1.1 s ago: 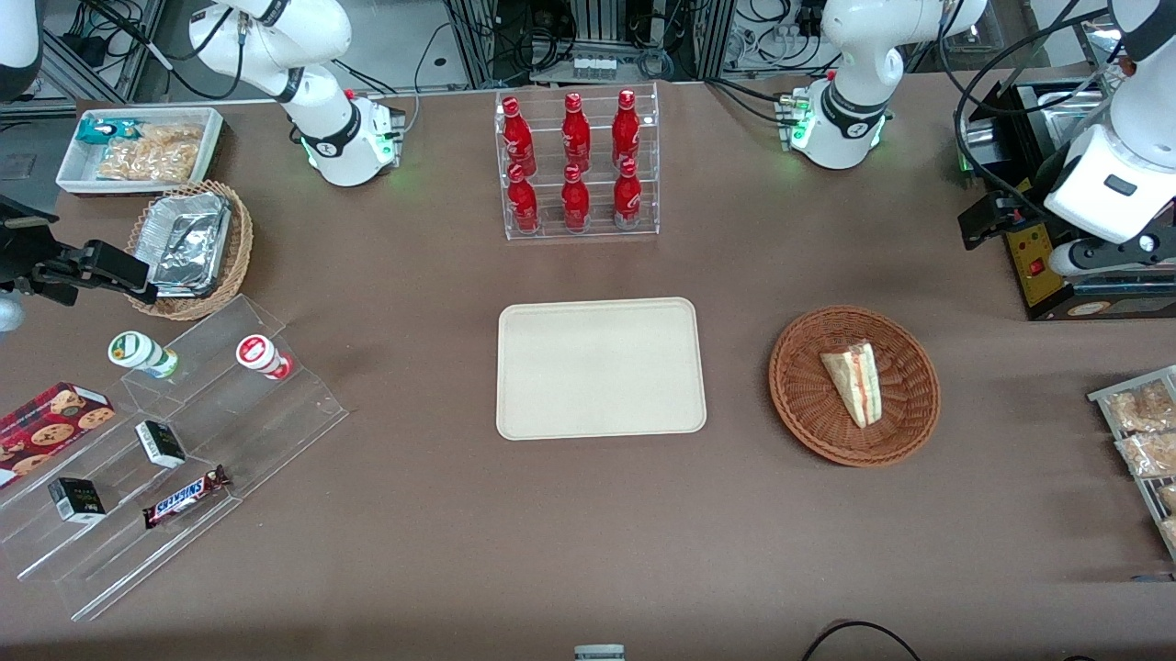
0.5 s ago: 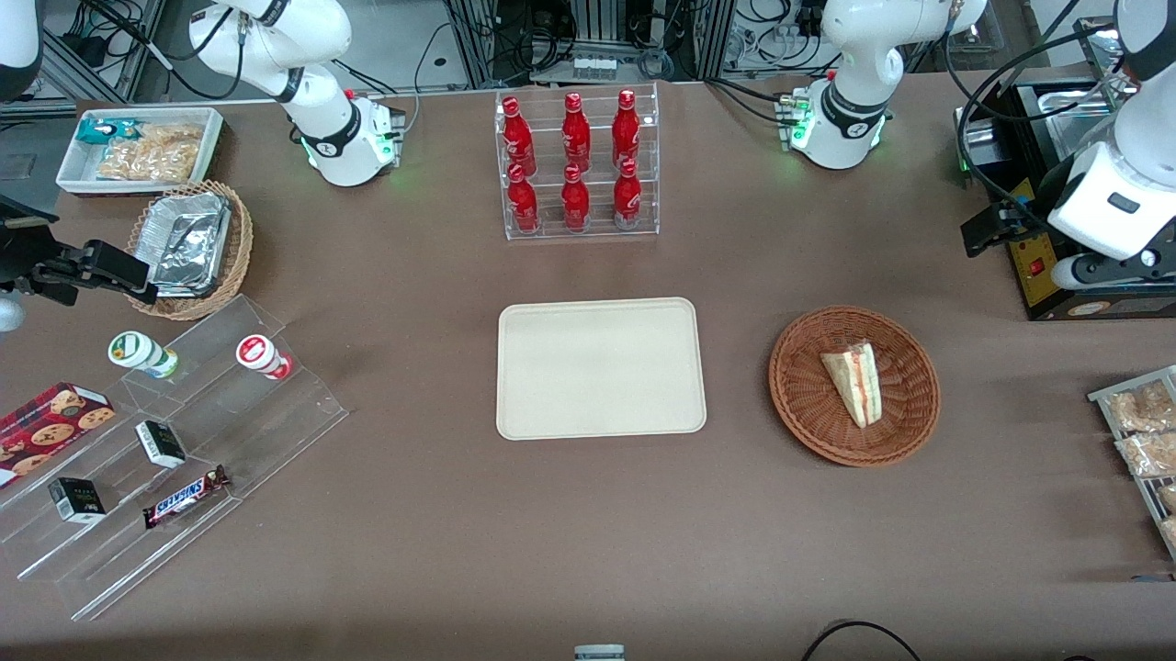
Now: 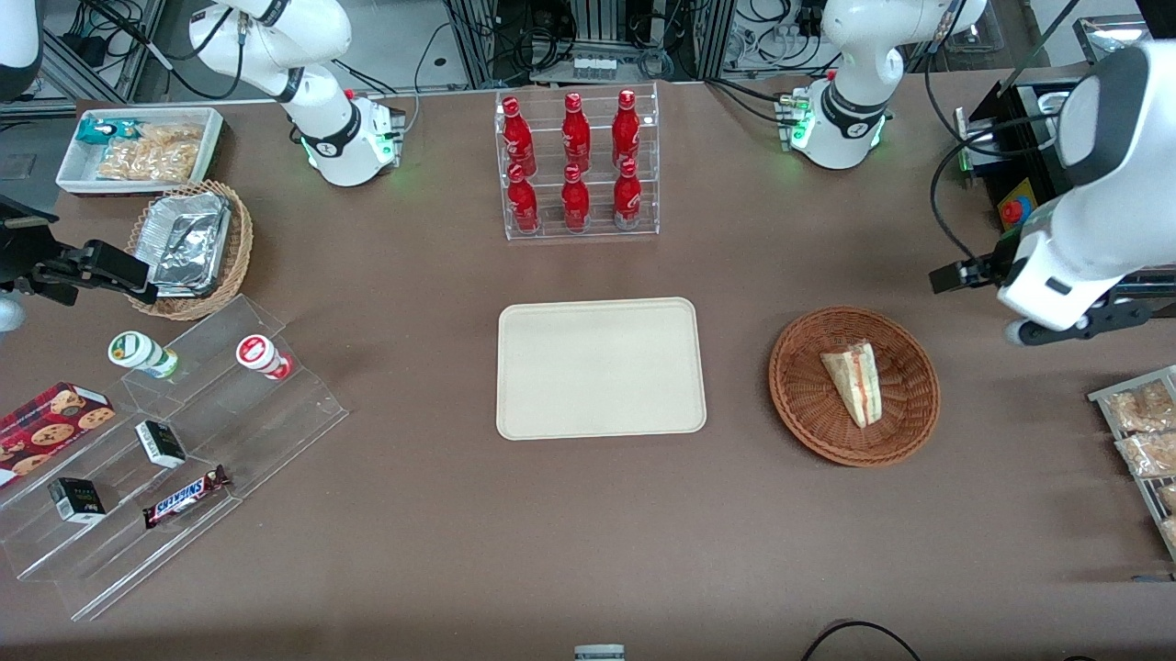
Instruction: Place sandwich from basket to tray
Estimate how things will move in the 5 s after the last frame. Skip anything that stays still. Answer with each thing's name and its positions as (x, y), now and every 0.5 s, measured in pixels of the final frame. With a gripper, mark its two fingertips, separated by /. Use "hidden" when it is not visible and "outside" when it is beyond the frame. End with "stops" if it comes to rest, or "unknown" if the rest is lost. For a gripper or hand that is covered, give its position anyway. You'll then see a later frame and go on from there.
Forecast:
wrapped triangular sandwich: (853, 382) (853, 382) (853, 382) (853, 382) (853, 383) (851, 387) (854, 396) (844, 400) (789, 389) (711, 376) (666, 373)
gripper: (941, 286)/(1008, 270) (891, 324)/(948, 312) (853, 338)/(903, 325) (824, 359)/(871, 345) (821, 363)/(867, 349) (836, 367)/(858, 359) (847, 374)/(854, 371) (863, 374)/(871, 372) (781, 359)/(789, 358) (708, 342)/(717, 343) (651, 335)/(660, 336)

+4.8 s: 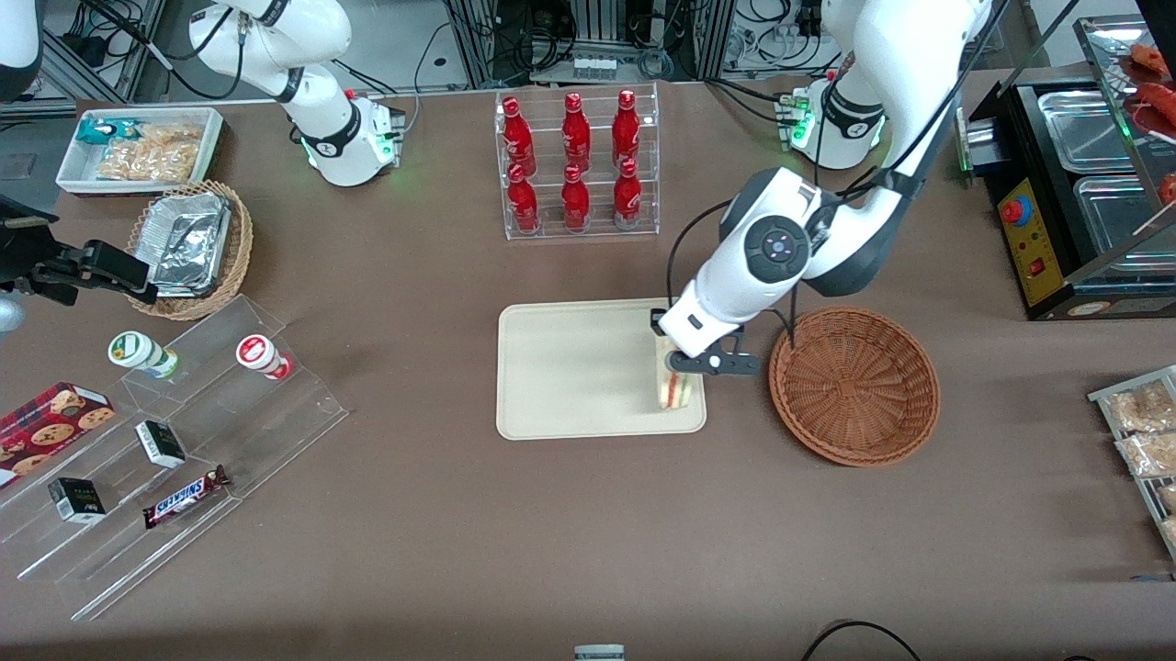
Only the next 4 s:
wrapped triangular sandwich: (674, 373) (651, 374) (629, 375) (606, 376) stops
gripper: (672, 338)/(680, 338) (632, 343)/(641, 343) (614, 348)/(624, 348) (602, 351)/(619, 351) (591, 356)/(633, 354) (627, 384)/(682, 378) (703, 367)/(763, 353) (880, 332)/(950, 326) (984, 269)/(1061, 263)

